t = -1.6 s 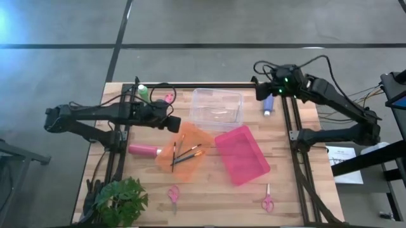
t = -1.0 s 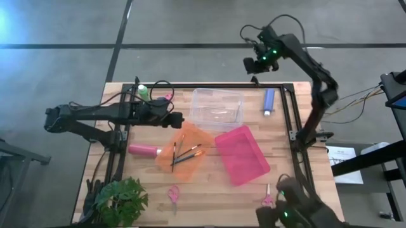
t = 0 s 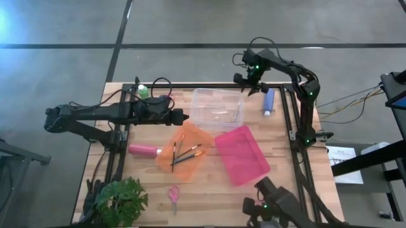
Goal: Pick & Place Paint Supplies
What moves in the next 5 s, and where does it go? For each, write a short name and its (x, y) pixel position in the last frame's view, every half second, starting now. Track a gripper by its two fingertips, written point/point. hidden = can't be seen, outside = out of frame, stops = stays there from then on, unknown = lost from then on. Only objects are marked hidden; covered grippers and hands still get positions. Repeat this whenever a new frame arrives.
thin dark paintbrush: (238, 106) (238, 106) (238, 106) (238, 106) (238, 106) (238, 106) (239, 106) (242, 102) (247, 99) (254, 102) (249, 116)
robot's right gripper: (241, 93)/(247, 96) (239, 102)/(244, 105) (237, 99)/(242, 102) (237, 100)/(242, 103) (236, 102)/(241, 105) (239, 103)/(240, 104) (240, 101)/(240, 101) (245, 100)/(246, 100) (250, 88)/(250, 88) (263, 88)/(263, 88) (256, 103)/(256, 103)

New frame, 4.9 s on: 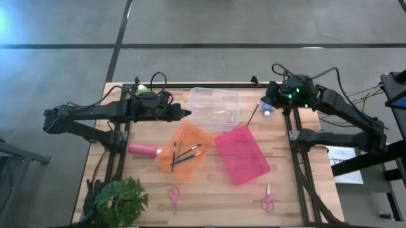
thin dark paintbrush: (254, 113) (231, 128) (209, 144) (187, 160) (187, 156) (188, 152) stops
robot's left gripper: (189, 113)/(191, 113) (189, 111)/(191, 111) (190, 112)/(191, 112) (190, 113)/(192, 113) (189, 112)/(191, 112) (187, 111)/(189, 111) (180, 109)/(181, 109) (170, 112)/(173, 113) (176, 103)/(179, 104) stops
robot's right gripper: (261, 100)/(261, 100) (227, 124)/(227, 124) (196, 139)/(196, 139) (190, 143)/(191, 143) (191, 139)/(191, 139) (187, 136)/(191, 138) (194, 135)/(200, 137) (217, 123)/(222, 122) (237, 109)/(240, 108) (242, 109)/(246, 108) (253, 105)/(256, 103)

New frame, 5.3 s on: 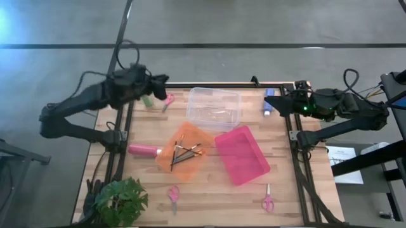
green paint bottle: (145, 96) (145, 96) (145, 96) (145, 96) (145, 96) (145, 96) (145, 96) (145, 95) (145, 95) (154, 93) (170, 90)
robot's left gripper: (166, 76)/(169, 77) (146, 74)/(150, 75) (139, 81)/(143, 82) (134, 85)/(144, 86) (138, 85)/(146, 86) (137, 90)/(144, 90) (138, 89)/(146, 90) (139, 89)/(146, 89) (140, 89)/(145, 89) (141, 86)/(146, 86) (158, 81)/(163, 82)

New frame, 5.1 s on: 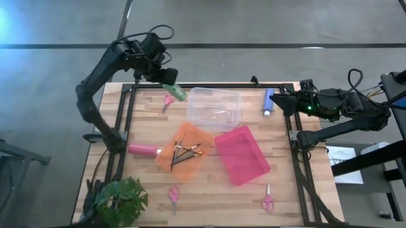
green paint bottle: (173, 90) (193, 97) (201, 102) (204, 105) (203, 106) (200, 105) stops
robot's left gripper: (164, 82)/(169, 83) (186, 88)/(189, 91) (196, 93)/(199, 96) (199, 96)/(202, 100) (199, 97)/(202, 101) (198, 94)/(199, 99) (198, 96)/(199, 100) (198, 96)/(199, 100) (197, 93)/(200, 102) (203, 78)/(207, 88) (183, 98)/(185, 108)
robot's right gripper: (270, 97)/(273, 95) (275, 96)/(278, 95) (278, 97)/(281, 96) (276, 102)/(279, 101) stops

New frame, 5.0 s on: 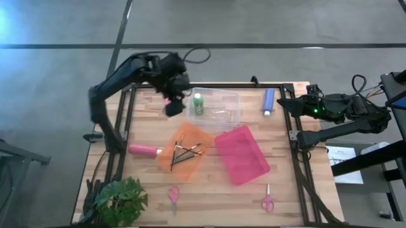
pink paint bottle: (145, 151) (145, 151) (145, 151) (145, 151) (145, 151) (146, 148) (148, 143) (150, 142) (151, 139) (159, 126) (178, 111)
robot's left gripper: (183, 98)/(185, 108) (157, 134)/(156, 145) (147, 143)/(145, 153) (146, 143)/(144, 153) (148, 146)/(148, 155) (149, 143)/(150, 152) (151, 136)/(155, 144) (152, 136)/(157, 144) (155, 133)/(159, 140) (161, 120)/(165, 128) (183, 101)/(187, 111)
robot's right gripper: (276, 101)/(279, 100) (276, 101)/(278, 100) (276, 100)/(278, 100) (275, 100)/(278, 100) (272, 100)/(275, 100) (273, 100)/(276, 99) (274, 100)/(276, 99) (274, 100)/(276, 99) (273, 99)/(276, 98) (269, 102)/(270, 96) (241, 106)/(242, 99)

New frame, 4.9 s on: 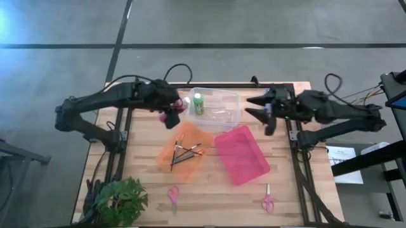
pink paint bottle: (174, 110) (193, 116) (196, 117) (197, 118) (198, 118) (199, 118) (207, 114) (222, 99) (218, 100) (215, 100) (213, 103)
robot's left gripper: (179, 103)/(182, 111) (199, 106)/(201, 117) (203, 109)/(205, 120) (203, 111)/(205, 122) (204, 111)/(205, 122) (203, 110)/(205, 122) (189, 96)/(194, 114) (172, 84)/(180, 100) (173, 88)/(181, 104) stops
robot's right gripper: (246, 108)/(248, 100) (226, 112)/(227, 103) (216, 117)/(216, 107) (211, 120)/(210, 110) (210, 119)/(209, 112) (210, 117)/(210, 111) (214, 115)/(214, 110) (227, 96)/(228, 91) (220, 94)/(221, 90) (214, 95)/(215, 92) (212, 98)/(214, 94)

